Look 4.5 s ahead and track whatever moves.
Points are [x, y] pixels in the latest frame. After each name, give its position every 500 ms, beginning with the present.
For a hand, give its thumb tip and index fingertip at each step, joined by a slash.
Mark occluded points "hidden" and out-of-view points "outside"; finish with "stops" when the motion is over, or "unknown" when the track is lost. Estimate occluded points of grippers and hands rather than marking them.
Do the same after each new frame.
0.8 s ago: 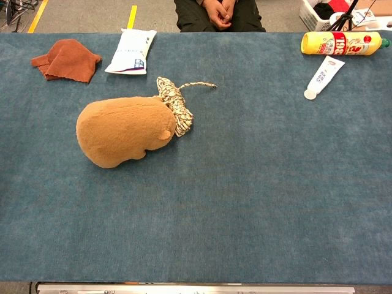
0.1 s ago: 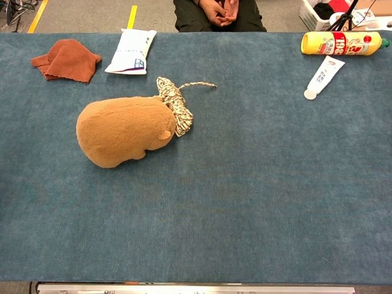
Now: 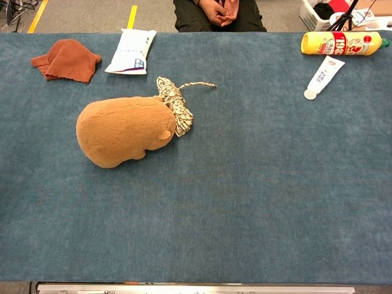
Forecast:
white and black robot hand: outside [52, 170]/[59, 102] [64, 166]/[69, 102] [75, 170]/[80, 107] [83, 175]/[89, 110] [85, 169]/[90, 102] [85, 167]/[90, 100] [80, 168]/[83, 99] [35, 142]/[29, 67] outside
human hand on the left: [225, 14]/[231, 21] [222, 14]/[223, 23] [221, 14]/[224, 22] stops
human hand on the right: [226, 11]/[221, 20] [216, 8]/[217, 23] [212, 12]/[213, 22] [215, 15]/[214, 22] [217, 16]/[215, 23] [217, 16]/[215, 23] [217, 16]/[215, 22] [218, 13]/[216, 20] [220, 9]/[216, 18] [222, 8]/[216, 18]

